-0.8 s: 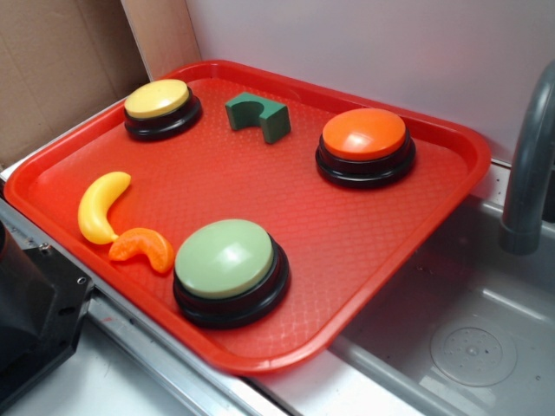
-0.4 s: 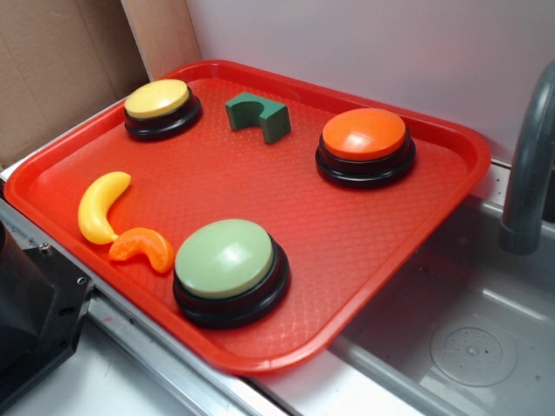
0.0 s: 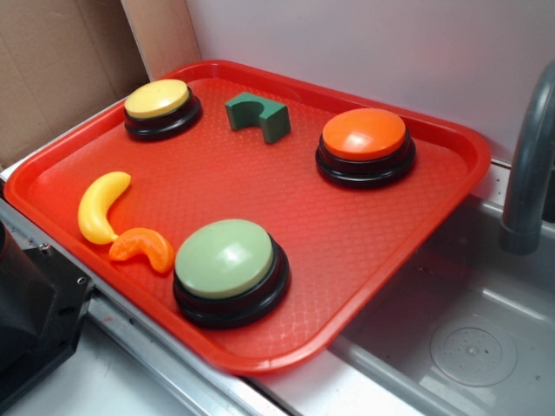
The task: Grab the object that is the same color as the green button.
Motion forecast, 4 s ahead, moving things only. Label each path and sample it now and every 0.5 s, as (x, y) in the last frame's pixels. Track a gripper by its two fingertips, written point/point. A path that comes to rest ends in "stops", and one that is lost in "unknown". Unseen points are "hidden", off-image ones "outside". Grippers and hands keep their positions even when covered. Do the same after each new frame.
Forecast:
green arch block: (258, 116) (258, 116) (258, 116) (258, 116) (258, 116) (259, 116) (258, 117) (239, 105) (220, 86)
robot's right gripper: outside outside (193, 2)/outside (189, 47)/(253, 41) (206, 102)/(266, 94) (227, 106)/(287, 94) (230, 126)/(287, 117) (248, 127)/(281, 122) (227, 94)/(255, 98)

